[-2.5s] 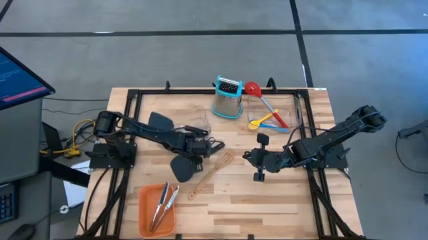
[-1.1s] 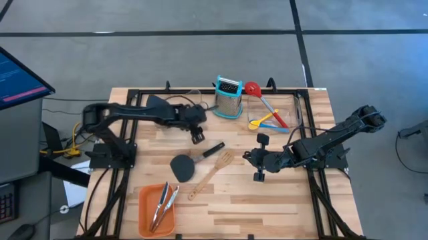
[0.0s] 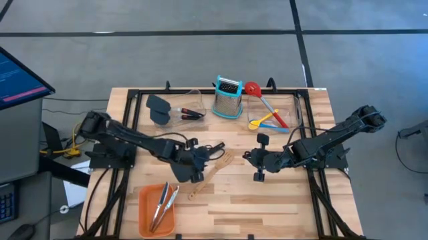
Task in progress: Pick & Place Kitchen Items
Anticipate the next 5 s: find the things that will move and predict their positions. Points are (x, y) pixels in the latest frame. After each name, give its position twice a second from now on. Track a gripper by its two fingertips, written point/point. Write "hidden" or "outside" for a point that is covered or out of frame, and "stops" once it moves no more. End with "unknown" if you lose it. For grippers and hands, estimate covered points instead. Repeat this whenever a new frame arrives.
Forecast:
black round-headed spatula: (195, 161) (195, 161) (195, 161) (195, 161) (194, 160) (194, 160) (191, 145) (188, 130) (184, 114) (178, 100) (179, 101)
robot's left gripper: (205, 159)/(206, 165) (201, 155)/(202, 161) (195, 158)/(197, 164) (195, 158)/(197, 163) (196, 157)/(197, 160) (196, 157)/(197, 158) (197, 157)/(198, 158) (201, 142)/(201, 143) (189, 114)/(190, 114) (180, 93)/(181, 93) (182, 98)/(182, 98)

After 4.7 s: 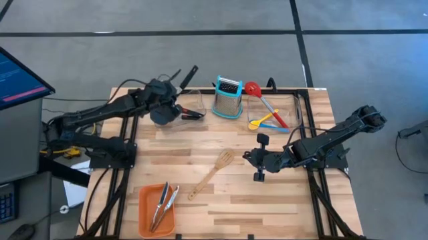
black round-headed spatula: (176, 96) (182, 104) (181, 105) (181, 101) (179, 100) (177, 104) stops
clear plastic container: (180, 110) (180, 110) (179, 110) (177, 110) (175, 110) (171, 111) stops
black square-headed spatula: (174, 109) (174, 109) (173, 109) (172, 108) (169, 108) (165, 109) stops
dark spatula with red-trimmed handle: (173, 117) (173, 117) (173, 119) (171, 117) (169, 117) (165, 118) stops
robot's left gripper: (178, 92)/(179, 93) (183, 101)/(183, 101) (182, 101)/(183, 102) (181, 97)/(181, 97) (178, 96)/(179, 97) (175, 102)/(178, 104) (176, 94)/(179, 97) (193, 113)/(194, 115) (212, 138)/(212, 139) (214, 158)/(214, 159) (215, 158)/(215, 158)

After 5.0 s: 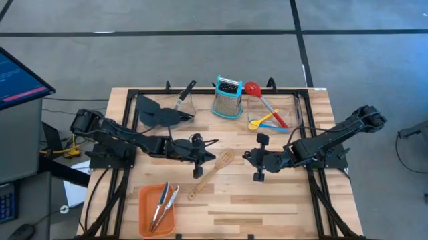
wooden slotted spoon: (212, 174) (212, 174) (212, 174) (212, 174) (212, 174) (213, 170) (216, 163) stops
robot's left gripper: (215, 158)/(215, 158) (213, 172)/(213, 173) (209, 185)/(209, 185) (203, 188)/(203, 188) (199, 185)/(199, 186) (200, 184)/(200, 184) (200, 184)/(200, 184) (196, 172)/(196, 172) (197, 161)/(197, 162) (194, 159)/(194, 160) (197, 157)/(198, 161)
robot's right gripper: (243, 156)/(243, 156) (242, 156)/(242, 156) (237, 153)/(237, 152) (227, 151)/(227, 151) (223, 151)/(223, 151) (228, 156)/(228, 156) (235, 150)/(235, 150) (240, 150)/(240, 150) stops

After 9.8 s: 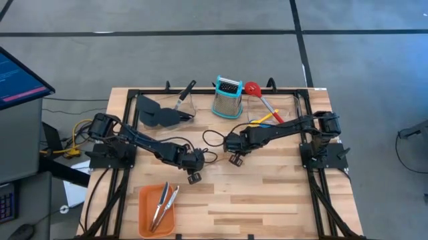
wooden slotted spoon: (217, 160) (220, 144) (224, 128) (226, 125) (227, 125) (228, 125) (227, 126) (229, 123) (250, 115) (264, 110) (276, 104)
robot's left gripper: (197, 165)/(198, 167) (199, 155)/(200, 157) (206, 135)/(207, 137) (207, 133)/(208, 135) stops
robot's right gripper: (239, 149)/(239, 149) (247, 145)/(247, 145) (246, 144)/(246, 144) (240, 135)/(241, 135) (226, 128)/(233, 120) (224, 123)/(227, 120) (224, 123)/(225, 122) (227, 120)/(228, 120) (250, 111)/(251, 110) (274, 101)/(275, 100) (279, 97)/(280, 97)

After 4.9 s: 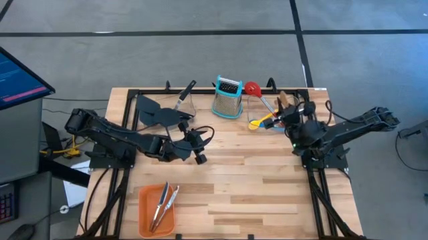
wooden slotted spoon: (276, 106) (277, 95) (282, 88) (292, 97) (276, 107) (269, 111) stops
robot's left gripper: (207, 131)/(210, 136) (207, 131)/(210, 136) (207, 131)/(210, 136) (207, 128)/(210, 133) (207, 128)/(210, 133) (205, 129)/(208, 134) (204, 130)/(207, 134) (205, 130)/(207, 135) (204, 140)/(205, 141) (181, 141)/(181, 141) (163, 131)/(163, 131)
robot's right gripper: (279, 97)/(280, 97) (265, 99)/(266, 99) (277, 80)/(278, 79) (280, 93)/(280, 92) (271, 103)/(271, 103) (269, 110)/(269, 109) (270, 107)/(275, 99) (266, 108)/(267, 107) (249, 123)/(249, 123) (259, 121)/(259, 121) (278, 118)/(278, 118)

